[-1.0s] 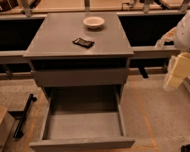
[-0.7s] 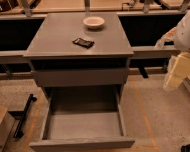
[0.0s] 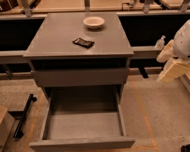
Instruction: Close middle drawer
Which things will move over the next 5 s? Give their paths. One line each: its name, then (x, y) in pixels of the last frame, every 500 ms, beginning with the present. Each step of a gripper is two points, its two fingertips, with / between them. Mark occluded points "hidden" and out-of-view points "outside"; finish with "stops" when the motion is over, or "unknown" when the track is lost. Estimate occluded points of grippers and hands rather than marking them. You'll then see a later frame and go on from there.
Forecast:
robot gripper: (158, 60)/(158, 80) (154, 74)/(155, 85) (151, 87)/(151, 89) (147, 104)/(148, 106) (143, 125)/(144, 126) (141, 127)/(142, 128) (139, 128)/(140, 129) (132, 129)/(133, 131) (128, 135)/(129, 137) (128, 142)/(129, 143) (128, 147)/(129, 149)

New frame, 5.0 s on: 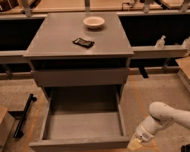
gray wooden drawer: (83, 120) (83, 116) (83, 115) (83, 111) (83, 106) (83, 106) (83, 103) (83, 99) (83, 99) (83, 97) (83, 96)
robot gripper: (128, 147)/(129, 149) (125, 144)/(127, 146) (123, 140)/(125, 142) (120, 132)/(121, 134) (118, 125)/(120, 126) (118, 123)/(119, 125) (117, 120)/(118, 122) (115, 117)/(117, 119) (113, 112)/(115, 114) (110, 105)/(111, 107) (110, 105)/(111, 106)

